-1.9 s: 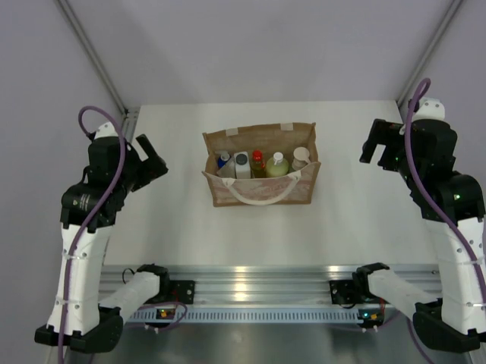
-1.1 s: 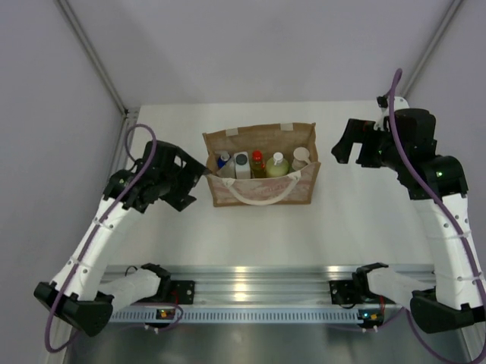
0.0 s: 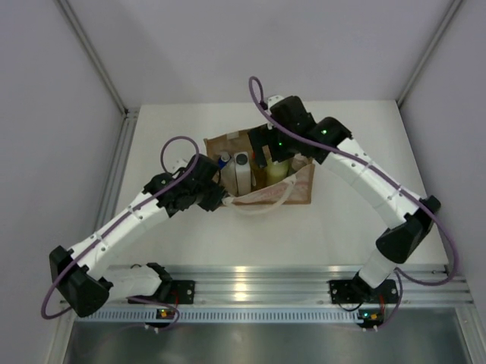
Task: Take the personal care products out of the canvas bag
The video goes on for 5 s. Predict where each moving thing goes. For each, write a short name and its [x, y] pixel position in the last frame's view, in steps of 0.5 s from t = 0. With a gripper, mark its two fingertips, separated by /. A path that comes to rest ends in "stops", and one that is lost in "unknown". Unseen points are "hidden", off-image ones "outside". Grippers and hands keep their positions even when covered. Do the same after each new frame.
yellow bottle with red cap: [258, 169] [258, 169] [258, 169] [258, 169] [258, 169] [259, 167] [272, 147] [327, 123] [345, 145] [341, 157] [334, 162]
robot's right gripper: [256, 161]/[280, 151] [253, 159]/[273, 151] [251, 163]/[265, 158] [252, 170]/[264, 166] [252, 166]/[263, 163] [254, 162]/[266, 158] [266, 133]/[280, 129] [331, 98]/[347, 98] [349, 128]/[363, 129] [336, 147]/[348, 146] [327, 152]/[345, 150]

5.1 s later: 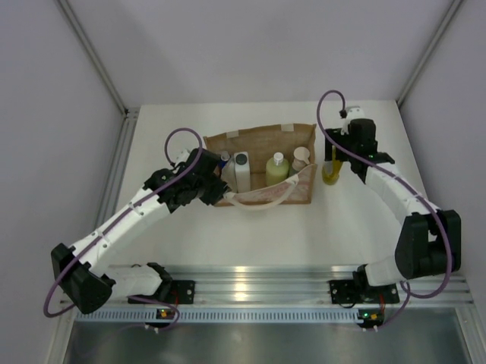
white bottle with dark cap: [242, 172] [242, 172] [242, 172] [243, 172] [247, 173] [250, 170] [253, 165] [256, 143] [324, 119] [373, 159] [367, 172]
robot's right gripper: [327, 149]/[349, 146] [296, 119]/[313, 117] [247, 166]/[263, 162] [236, 164]/[252, 160] [237, 171]/[253, 166] [240, 168]/[250, 165] [245, 158]/[256, 155] [249, 134]/[261, 130] [337, 99]/[352, 100] [373, 154]/[386, 157] [361, 164]/[373, 165]

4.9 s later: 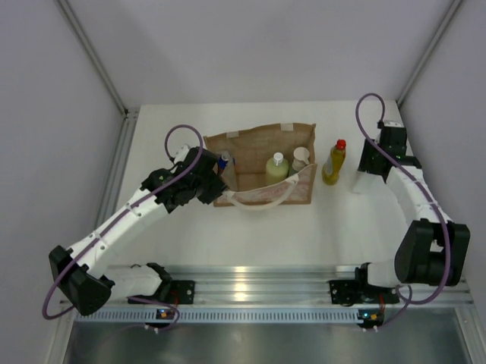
white bottle with dark cap: [367, 173] [366, 165] stops
silver-grey squeeze tube: [229, 177] [229, 177] [229, 177] [229, 177] [229, 177] hidden hidden hidden [253, 148] [292, 127] hidden
robot's right gripper: [363, 165]/[374, 167] [357, 154]/[377, 157] [341, 98]/[369, 101] [227, 158]/[250, 151] [215, 159]/[239, 159] [215, 176]/[235, 176] [229, 180]/[232, 179] [236, 167]/[238, 166] [258, 147]/[260, 147] [295, 129]/[298, 129] [381, 141]/[383, 142]

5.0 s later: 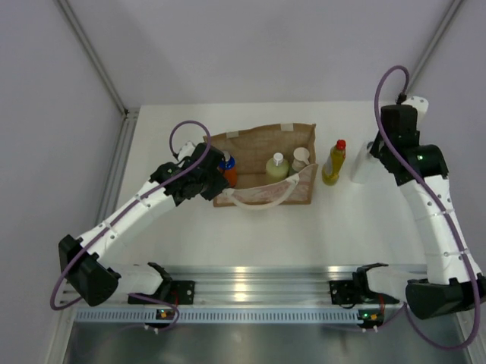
orange bottle with blue top: [228, 170] [228, 170] [228, 170] [228, 170] [228, 171] [229, 171] [231, 172] [231, 169] [236, 156] [244, 148] [274, 133]
robot's right gripper: [382, 146]/[384, 146] [364, 187]/[366, 187] [351, 182]/[372, 187] [324, 129]/[343, 131] [234, 163]/[250, 154] [221, 166]/[238, 152] [219, 167]/[228, 158] [220, 165]/[228, 157] [225, 147]/[236, 139] [235, 138]/[246, 130] [252, 120]/[266, 112]

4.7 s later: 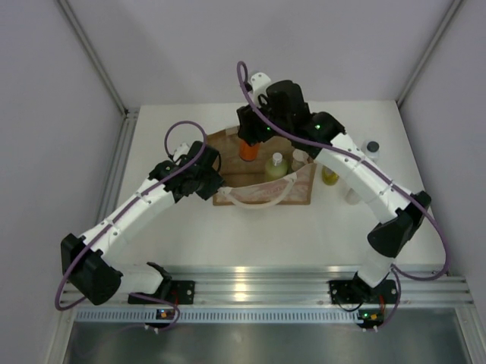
orange bottle with blue top: [250, 144] [296, 124] [330, 140] [336, 180] [331, 198] stops
robot's left gripper: [217, 190]/[224, 183] [216, 191]/[224, 183] [216, 190]/[224, 183] [217, 191]/[225, 183] [219, 191]/[227, 184] [221, 189]/[229, 184] [222, 195]/[227, 191] [225, 199]/[230, 195] stops
robot's right gripper: [240, 133]/[252, 124] [280, 108]/[296, 100] [335, 115]/[353, 112] [329, 169]/[344, 167] [324, 187]/[338, 186] [328, 148]/[354, 147] [255, 143]/[276, 138] [259, 150]/[281, 147] [263, 157]/[282, 154] [264, 160]/[282, 158] [270, 157]/[277, 157]

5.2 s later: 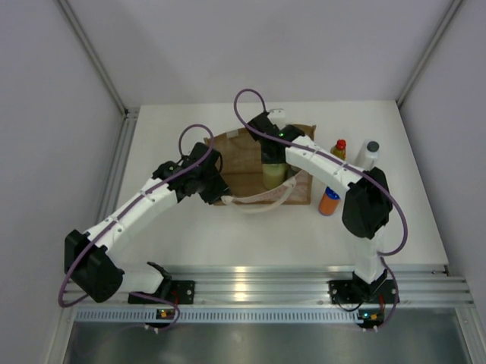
pale green pump bottle: [274, 171] [273, 171] [273, 166] [272, 162] [266, 168] [266, 192] [266, 226] [247, 238] [237, 242] stops
robot's right gripper: [271, 158]/[277, 158] [269, 159]/[275, 158] [269, 148]/[276, 147] [267, 146]/[274, 144] [265, 150]/[273, 147] [263, 178]/[270, 172] [259, 213]/[265, 208] [238, 225]/[242, 220] [228, 233]/[231, 227] [217, 240]/[227, 221] [237, 165]/[254, 156]

